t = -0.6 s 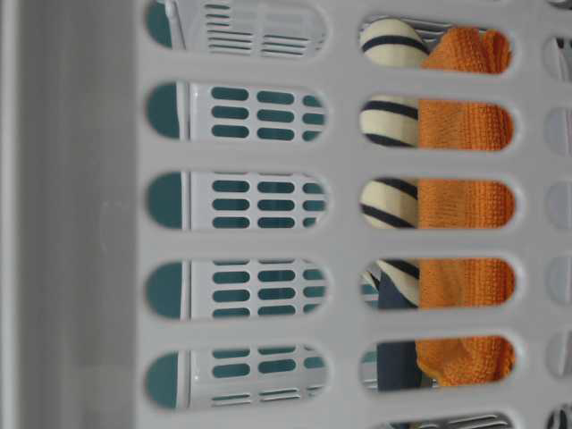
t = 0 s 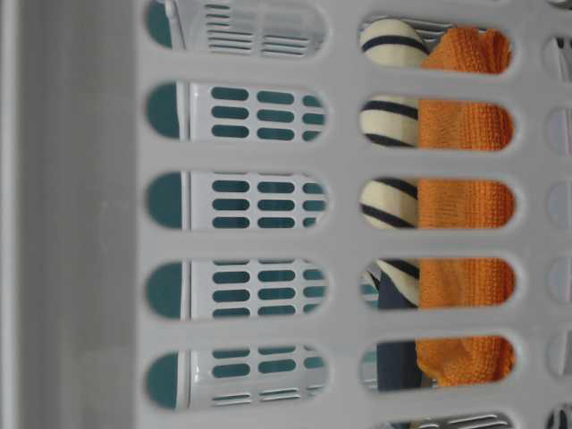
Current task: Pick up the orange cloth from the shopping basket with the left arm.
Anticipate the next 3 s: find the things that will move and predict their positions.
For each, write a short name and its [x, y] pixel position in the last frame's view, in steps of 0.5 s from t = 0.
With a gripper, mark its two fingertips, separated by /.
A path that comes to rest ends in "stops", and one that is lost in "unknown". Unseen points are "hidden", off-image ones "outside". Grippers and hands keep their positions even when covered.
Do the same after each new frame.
orange knitted cloth: [472, 207] [472, 207] [472, 207] [472, 207] [476, 210] [454, 214] [338, 238]
black robot gripper: outside outside outside [395, 193]/[382, 183] [511, 209]/[488, 202] [509, 218]/[496, 212] [384, 236]/[376, 231]

